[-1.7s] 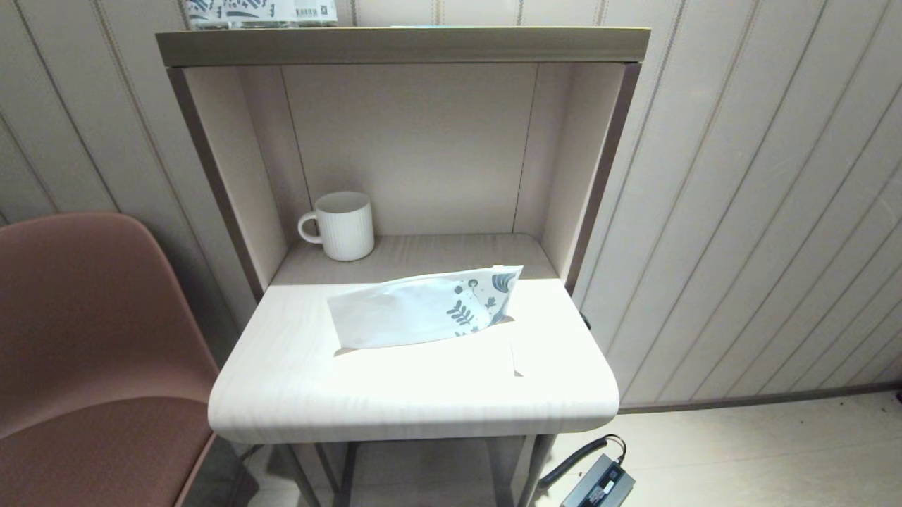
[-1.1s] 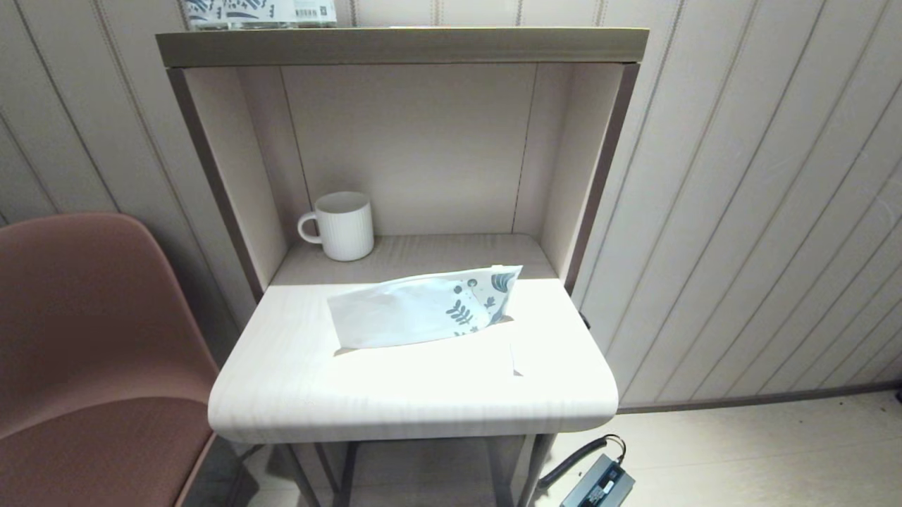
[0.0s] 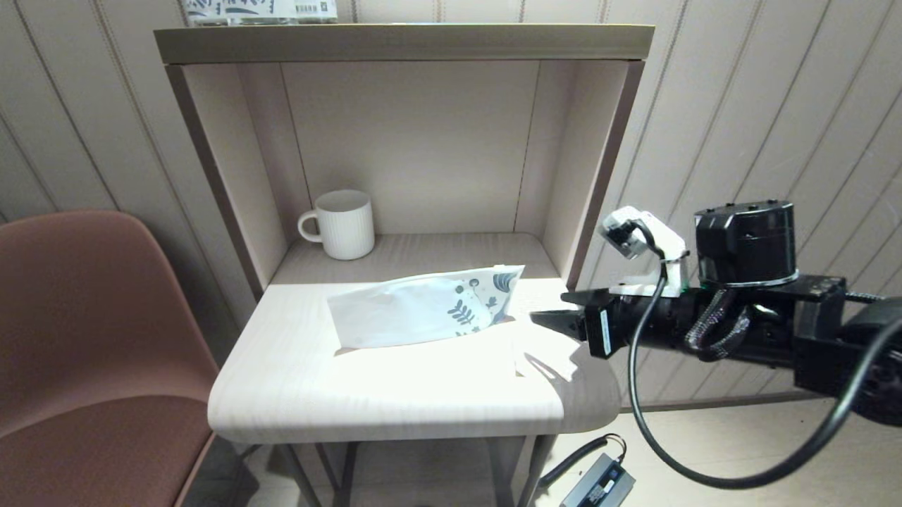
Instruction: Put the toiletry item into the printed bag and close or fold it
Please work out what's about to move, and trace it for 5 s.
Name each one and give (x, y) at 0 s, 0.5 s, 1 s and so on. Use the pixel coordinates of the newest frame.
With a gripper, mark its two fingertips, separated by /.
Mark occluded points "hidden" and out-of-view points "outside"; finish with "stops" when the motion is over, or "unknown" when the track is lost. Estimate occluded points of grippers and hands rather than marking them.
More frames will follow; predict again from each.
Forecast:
white leaf-printed zip bag: (423, 308) (423, 308) (423, 308) (420, 306) (416, 303) (418, 309) (417, 311) (415, 312) (416, 310) (438, 290) (456, 278)
robot's right gripper: (532, 320)/(563, 302) (490, 316)/(525, 288) (478, 326)/(516, 295) (471, 346)/(509, 306) (462, 330)/(501, 291) (458, 333)/(494, 294) (455, 326)/(490, 287) (457, 326)/(488, 291) (472, 310)/(474, 307) (478, 307)/(479, 306) (518, 302)/(519, 301)

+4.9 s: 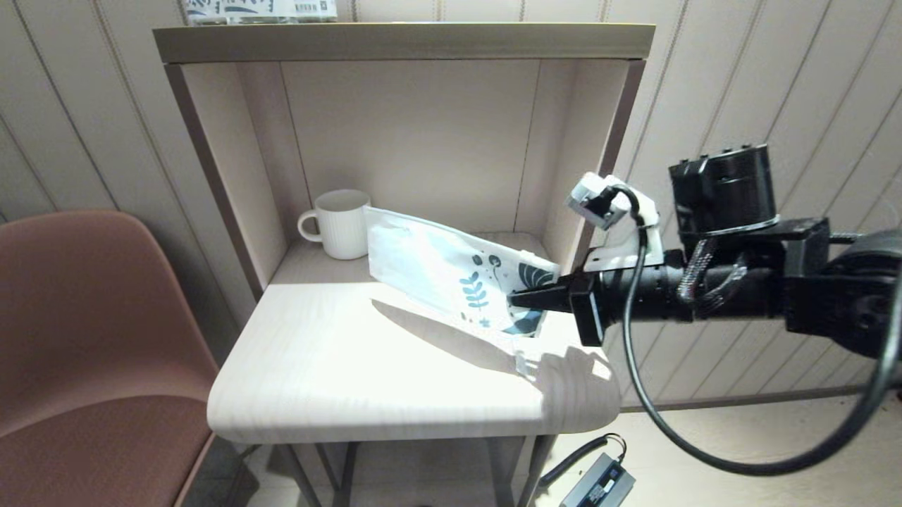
white leaf-printed zip bag: (457, 273) (454, 305) (451, 338) (428, 371) (354, 390) (348, 365) (341, 361) (334, 356) (330, 354) stops
robot's left gripper: outside outside outside (222, 204)/(222, 204) (367, 225)/(368, 226) (373, 256)/(382, 290) (391, 274)/(404, 336) (402, 272)/(417, 348) (412, 266)/(430, 350) (413, 269)/(431, 344) (422, 304)/(423, 308)
robot's right gripper: (509, 302)/(511, 300) (556, 313)/(557, 311) (549, 341)/(550, 338) (504, 395)/(504, 391) (436, 400)/(437, 396) (424, 372)/(425, 369) (413, 365)/(414, 362) (408, 363)/(409, 360) stops

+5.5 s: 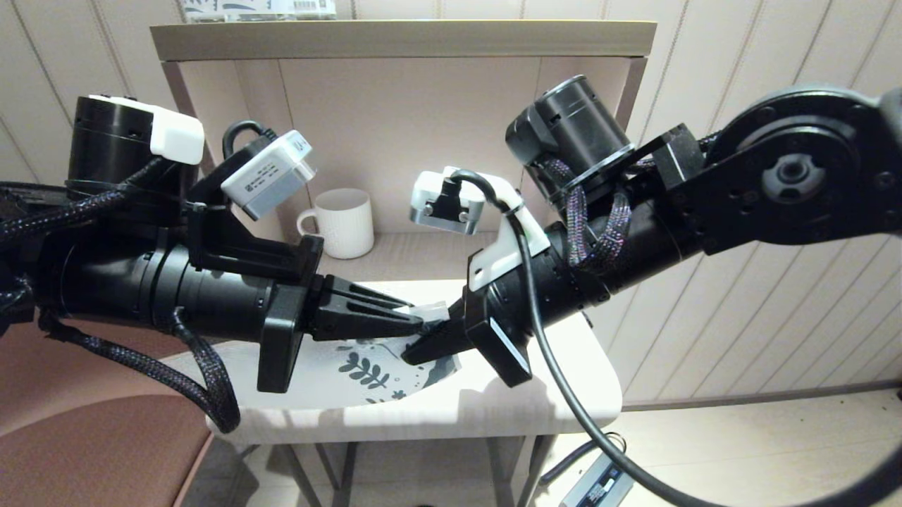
white leaf-printed zip bag: (327, 358) (340, 360) (357, 357) (373, 351) (389, 344) (407, 336) (437, 337) (454, 340) (465, 342) stops
robot's left gripper: (422, 317)/(423, 321) (419, 337)/(419, 342) (412, 326)/(412, 331) (398, 320)/(399, 323) (385, 293)/(386, 296) (375, 288)/(376, 290) (371, 284)/(372, 286) (365, 281)/(366, 283) (362, 280)/(362, 282) (363, 277)/(364, 280) (360, 273)/(367, 302)
robot's right gripper: (402, 364)/(403, 361) (412, 373)/(413, 370) (421, 372)/(422, 368) (427, 368)/(428, 365) (434, 370)/(434, 367) (450, 354)/(450, 351) (472, 362)/(473, 359) (496, 372)/(496, 368) (508, 369)/(508, 365) (504, 373)/(504, 368) (501, 373)/(501, 369)

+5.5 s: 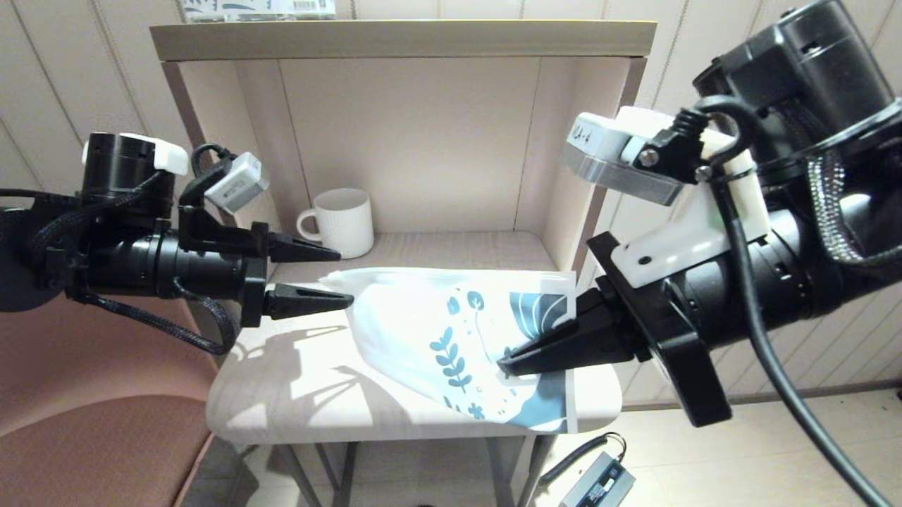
white leaf-printed zip bag: (461, 344) (461, 334) (466, 327) (464, 315) (456, 316) (448, 318) (406, 299) (384, 294) (409, 300) (421, 307) (418, 305)
robot's left gripper: (338, 254)/(350, 296) (327, 247)/(336, 282) (354, 269)/(341, 293) (356, 262)/(343, 286) (361, 271)/(358, 277) (359, 274)/(359, 275) (359, 276)/(359, 277) (367, 281)/(367, 282) stops
robot's right gripper: (499, 374)/(499, 370) (505, 370)/(504, 365) (512, 359)/(511, 354) (514, 350)/(514, 345) (518, 353)/(517, 348) (504, 364)/(504, 359) (433, 323)/(433, 320) (395, 328)/(396, 325) (432, 333)/(433, 330) (461, 349)/(461, 346) (453, 342)/(453, 339)

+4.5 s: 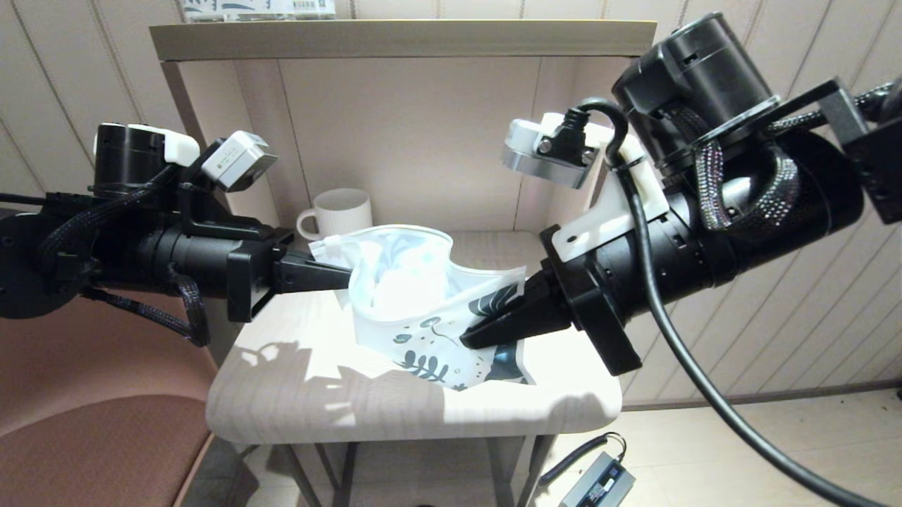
white leaf-printed zip bag: (421, 307) (417, 304) (416, 305) (418, 310) (425, 322) (440, 314) (429, 295) (393, 272) (372, 261) (372, 269) (373, 274)
robot's left gripper: (370, 275)/(370, 276) (369, 275)/(369, 276) (370, 275)/(370, 275) (370, 274)/(370, 275) (370, 274)/(370, 275) (373, 273)/(373, 274) (363, 266)/(363, 267) (315, 241)/(315, 242) (296, 243)/(296, 244) (295, 255)/(295, 256) (296, 259)/(297, 259)
robot's right gripper: (460, 348)/(461, 345) (453, 342)/(453, 339) (451, 346)/(451, 343) (450, 347)/(450, 344) (445, 372)/(456, 319) (487, 404)/(495, 322) (539, 419)/(540, 328) (564, 374)/(577, 308) (513, 382)/(566, 326) (499, 407)/(559, 356) (487, 395)/(546, 352)

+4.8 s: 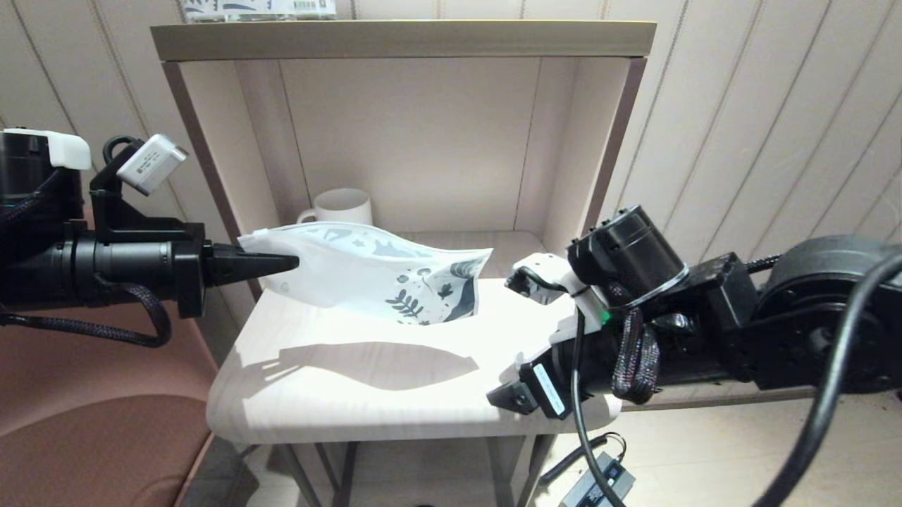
white leaf-printed zip bag: (372, 273) (373, 276) (376, 281) (376, 284) (376, 284) (378, 288) (393, 309) (423, 337) stops
small white toiletry packet: (523, 351) (523, 351) (522, 351) (519, 352) (516, 351) (519, 338) (537, 280) (503, 238) (431, 296) (440, 313) (447, 317)
robot's left gripper: (296, 258)/(296, 258) (297, 260)/(298, 261) (299, 265)/(300, 266) (299, 267)/(300, 268) (299, 267)/(299, 267) (299, 268)/(300, 268) (321, 280)/(322, 282) (360, 299)/(360, 300) (365, 299)/(365, 300) stops
robot's right gripper: (489, 403)/(549, 356) (483, 380)/(543, 341) (484, 371)/(544, 334) (489, 374)/(550, 336) (511, 367)/(535, 352) (527, 358)/(529, 356) (545, 291)/(548, 289) (503, 246)/(506, 245) (433, 311)/(435, 309) (429, 319)/(431, 317) (439, 330)/(442, 328)

